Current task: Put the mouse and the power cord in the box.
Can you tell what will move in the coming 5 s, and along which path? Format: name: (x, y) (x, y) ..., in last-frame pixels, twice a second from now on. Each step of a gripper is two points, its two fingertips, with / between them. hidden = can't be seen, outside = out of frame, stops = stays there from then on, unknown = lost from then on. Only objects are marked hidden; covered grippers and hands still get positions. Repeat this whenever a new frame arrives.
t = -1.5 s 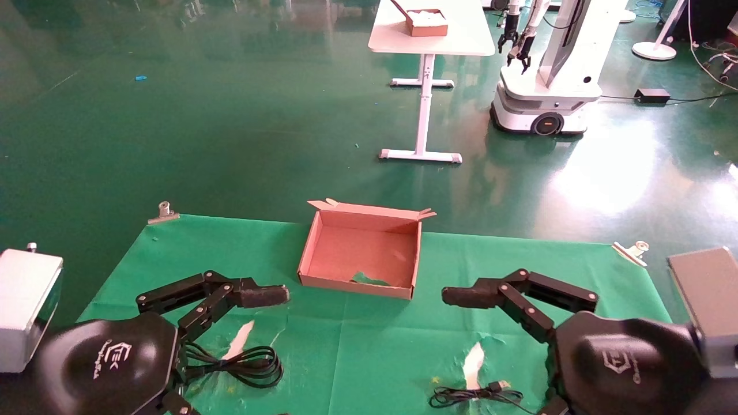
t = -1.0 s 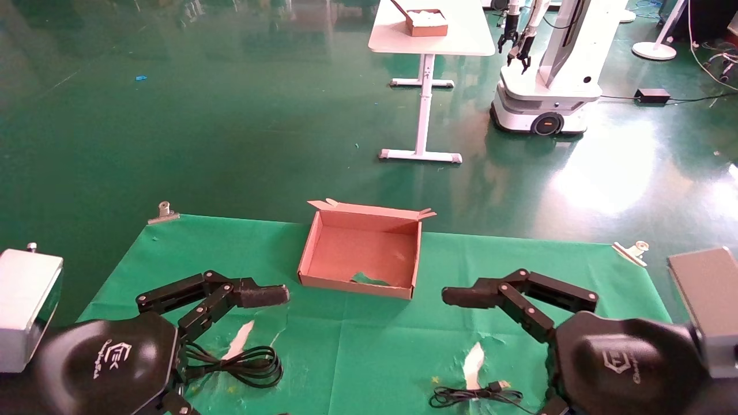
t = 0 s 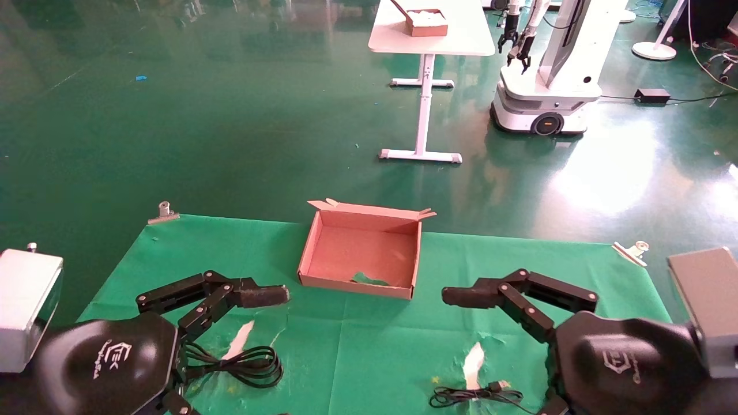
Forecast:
robot's left gripper: (280, 411)/(279, 310) (280, 411)/(279, 310) (280, 411)/(279, 310) (280, 411)/(279, 310) (280, 411)/(279, 310) outside/(279, 314) outside/(271, 400) outside/(237, 391) (229, 411)/(231, 360) (226, 382)/(228, 336) (224, 380)/(226, 334)
robot's right gripper: (450, 397)/(456, 297) (450, 397)/(456, 297) (450, 397)/(456, 297) (450, 397)/(456, 297) (450, 397)/(456, 297) (450, 403)/(456, 305) outside/(483, 364) outside/(495, 379) outside/(498, 378) outside/(511, 382) outside/(529, 377)

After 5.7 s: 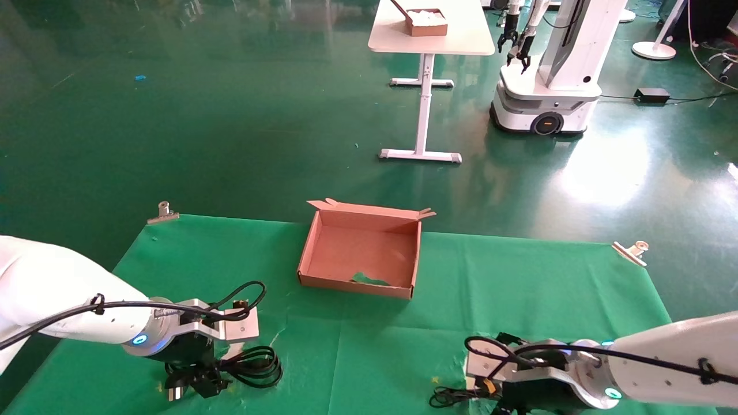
coiled black power cord: (226, 368) (226, 367) (226, 367) (225, 361) (225, 359) (290, 295) (357, 233) (364, 242) (377, 260) (383, 267) (382, 266)
black wired mouse: (494, 406) (494, 406) (494, 406) (494, 405) (494, 400) (516, 350) (542, 296) (567, 267) (549, 263) (465, 243) (387, 236)
robot's left gripper: (224, 379)/(226, 334) (224, 379)/(226, 334) (225, 376)/(227, 337) (227, 369)/(228, 345) (229, 360)/(229, 351) (262, 310)/(262, 303) (344, 245)/(344, 239) (358, 245)/(359, 238) (357, 246)/(358, 231) (287, 207)/(282, 178) (245, 200)/(235, 161)
robot's right gripper: (483, 406)/(488, 356) (486, 403)/(491, 355) (485, 400)/(490, 358) (484, 392)/(487, 367) (484, 383)/(485, 374) (495, 323)/(495, 319) (536, 249)/(538, 246) (562, 219)/(564, 216) (547, 214)/(549, 210) (467, 195)/(468, 191) (359, 214)/(359, 211)

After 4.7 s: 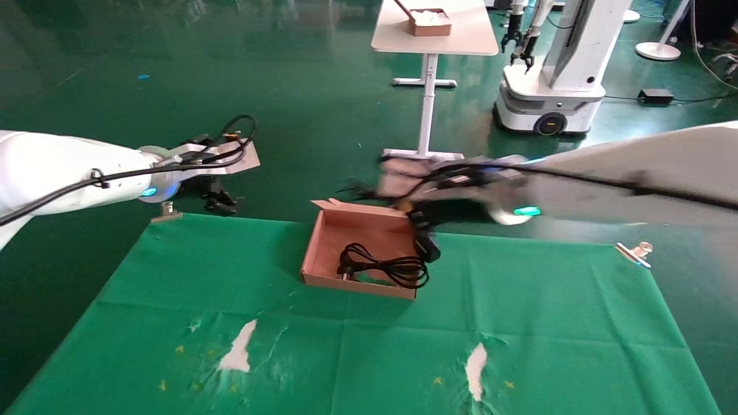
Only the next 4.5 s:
black wired mouse: (414, 231) (369, 240) (372, 243) (377, 252) stops
robot's left gripper: (257, 198)/(249, 165) (245, 201)/(234, 160) (244, 201)/(233, 160) (244, 201)/(234, 160) (244, 201)/(234, 160) (252, 217)/(240, 176) (291, 280)/(275, 242) (324, 317)/(305, 276) (326, 342)/(311, 286) (283, 404)/(281, 306)
robot's right gripper: (410, 197)/(411, 193) (352, 220)/(353, 216) (355, 226)/(355, 221) (353, 232)/(354, 218) (351, 271)/(361, 238) (359, 297)/(377, 251) (384, 318)/(404, 261) (433, 372)/(444, 285) (450, 397)/(456, 297) (451, 398)/(456, 298)

